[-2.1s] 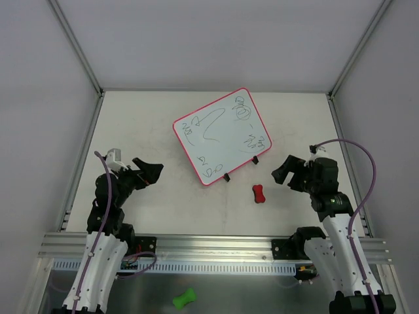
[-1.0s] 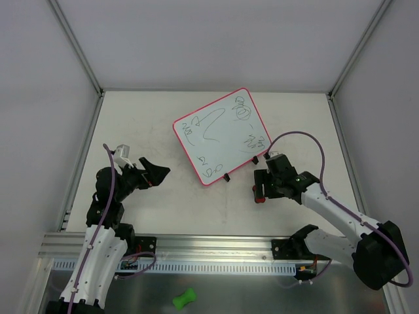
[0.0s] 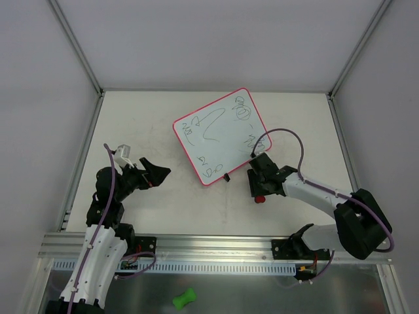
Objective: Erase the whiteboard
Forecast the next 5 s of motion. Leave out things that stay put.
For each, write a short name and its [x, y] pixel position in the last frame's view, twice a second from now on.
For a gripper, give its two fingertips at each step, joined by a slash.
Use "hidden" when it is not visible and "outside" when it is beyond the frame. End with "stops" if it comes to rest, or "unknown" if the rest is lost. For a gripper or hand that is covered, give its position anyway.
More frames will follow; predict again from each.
red bone-shaped eraser: [259, 194] [258, 194] [258, 194] [258, 194] [257, 194] [250, 180] [233, 152] [218, 138] [211, 131] [204, 131] [196, 131]
robot's left gripper: [155, 171]/[169, 169] [155, 171]/[169, 169] [156, 173]/[170, 169] [156, 173]/[170, 169] [157, 173]/[171, 170] [163, 172]/[173, 170] [171, 163]/[176, 161] [173, 143]/[178, 143] [174, 127]/[178, 126] [177, 123]/[179, 123] [178, 124]/[178, 124]
robot's right gripper: [253, 193]/[261, 191] [253, 193]/[261, 191] [255, 192]/[259, 191] [253, 192]/[260, 191] [254, 192]/[259, 192] [250, 183]/[254, 182] [230, 148]/[234, 147] [213, 132]/[217, 131] [209, 129]/[212, 127] [203, 130]/[206, 129] [194, 130]/[197, 128]

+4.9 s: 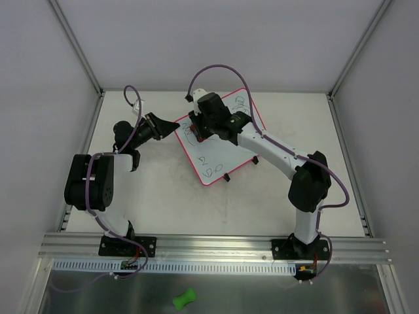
red bone-shaped eraser: [198, 133] [190, 126] [185, 129] hidden hidden hidden hidden hidden hidden [196, 139] [210, 138]
robot's right gripper: [196, 131]/[199, 129] [188, 125]/[192, 123] [184, 128]/[188, 126] [185, 127]/[189, 125] [206, 111]/[210, 110] [204, 119]/[207, 117] [182, 136]/[185, 134] [187, 143]/[191, 141] [208, 157]/[211, 155] [197, 139]/[200, 137] [208, 135]/[211, 134]

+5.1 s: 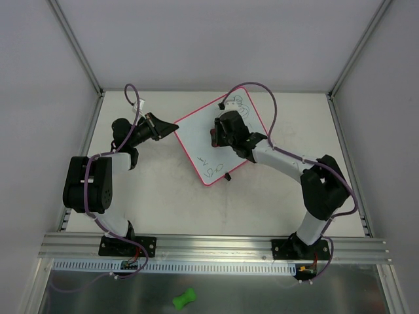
red bone-shaped eraser: [215, 138] [232, 145] [208, 120] [210, 118] [239, 107] [241, 116] [247, 107] [247, 109] [246, 110] [243, 111] [242, 108]
robot's left gripper: [178, 126]/[178, 126] [178, 125]/[178, 125] [179, 125]/[179, 125] [178, 125]/[178, 125] [179, 126]/[179, 126] [179, 126]/[179, 126] [178, 123]/[180, 123] [181, 125]/[184, 124] [186, 128]/[187, 128] [187, 127]/[187, 127] [188, 125]/[188, 125]
robot's right gripper: [214, 136]/[218, 136] [232, 143]/[235, 143] [208, 119]/[212, 118] [210, 116]/[214, 115] [238, 104]/[241, 104] [240, 113]/[244, 113] [247, 105]/[251, 104] [247, 107]/[251, 106] [247, 107]/[251, 107] [242, 109]/[246, 109] [241, 108]/[245, 108]

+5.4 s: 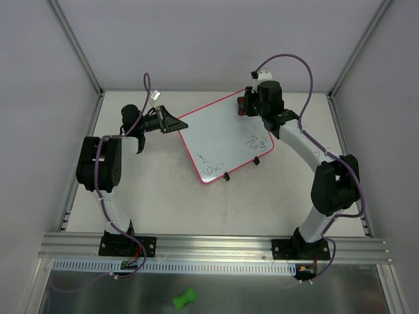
red bone-shaped eraser: [242, 106] [242, 107] [242, 107] [243, 107] [243, 107] [242, 106] [239, 105] [239, 103] [241, 101] [257, 106] [244, 113]
robot's left gripper: [188, 125]/[188, 125] [186, 136]/[187, 134] [188, 141]/[190, 138] [192, 136]/[192, 136] [195, 133]/[195, 133] [193, 136]/[193, 136] [192, 138]/[192, 138] [193, 141]/[193, 141] stops
robot's right gripper: [241, 104]/[245, 103] [242, 104]/[245, 104] [242, 104]/[245, 104] [243, 104]/[246, 104] [243, 104]/[247, 104] [242, 103]/[246, 103] [238, 103]/[242, 102] [238, 102]/[242, 101] [240, 98]/[244, 98] [256, 104]/[260, 105] [243, 111]/[246, 111]

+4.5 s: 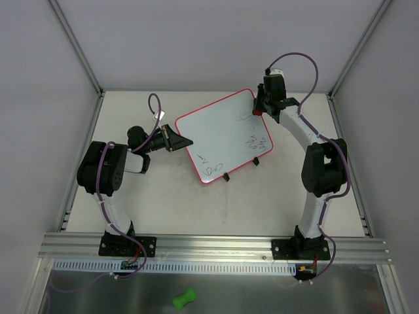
red bone-shaped eraser: [258, 107] [243, 113] [231, 118] [259, 121] [256, 127] [241, 123] [248, 113] [261, 131] [266, 143] [269, 148] [264, 147]
robot's right gripper: [256, 104]/[260, 105] [241, 111]/[245, 111] [231, 115]/[234, 115] [258, 119]/[262, 120] [254, 127]/[257, 128] [239, 124]/[242, 124] [248, 111]/[251, 112] [260, 128]/[263, 130] [266, 140]/[269, 141] [269, 146]/[272, 148] [265, 145]/[268, 146]

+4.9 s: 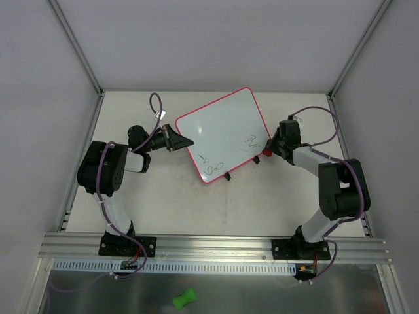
red bone-shaped eraser: [268, 148] [249, 145] [232, 145] [244, 144] [254, 144] [263, 149] [264, 145] [253, 133] [229, 131] [205, 147] [198, 159]
robot's right gripper: [267, 145]/[270, 147] [251, 142]/[254, 143] [226, 145]/[230, 144] [244, 142]/[247, 142] [253, 141]/[255, 143] [264, 146]/[267, 147] [264, 144]/[267, 145] [251, 130]/[255, 130] [224, 130]/[227, 129] [204, 144]/[207, 143] [196, 160]/[199, 157]

